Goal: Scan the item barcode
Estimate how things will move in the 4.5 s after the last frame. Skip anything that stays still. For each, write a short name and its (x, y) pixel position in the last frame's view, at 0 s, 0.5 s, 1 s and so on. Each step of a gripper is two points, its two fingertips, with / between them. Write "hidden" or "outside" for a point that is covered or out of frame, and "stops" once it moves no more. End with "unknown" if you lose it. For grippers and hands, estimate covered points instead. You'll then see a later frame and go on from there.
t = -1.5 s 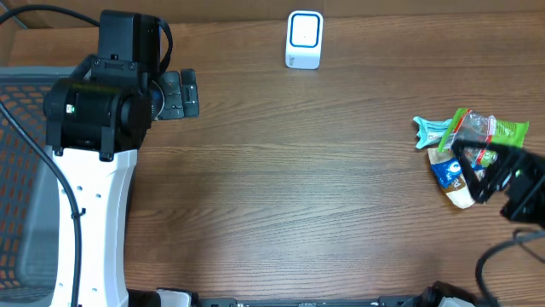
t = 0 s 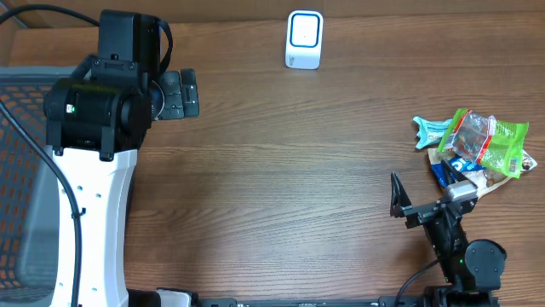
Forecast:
robot's left gripper: (127, 96)/(184, 90) (127, 96)/(184, 91) (126, 96)/(184, 91) (126, 85)/(184, 79) (123, 148)/(174, 136) (138, 182)/(184, 172) (142, 185)/(188, 177) stops

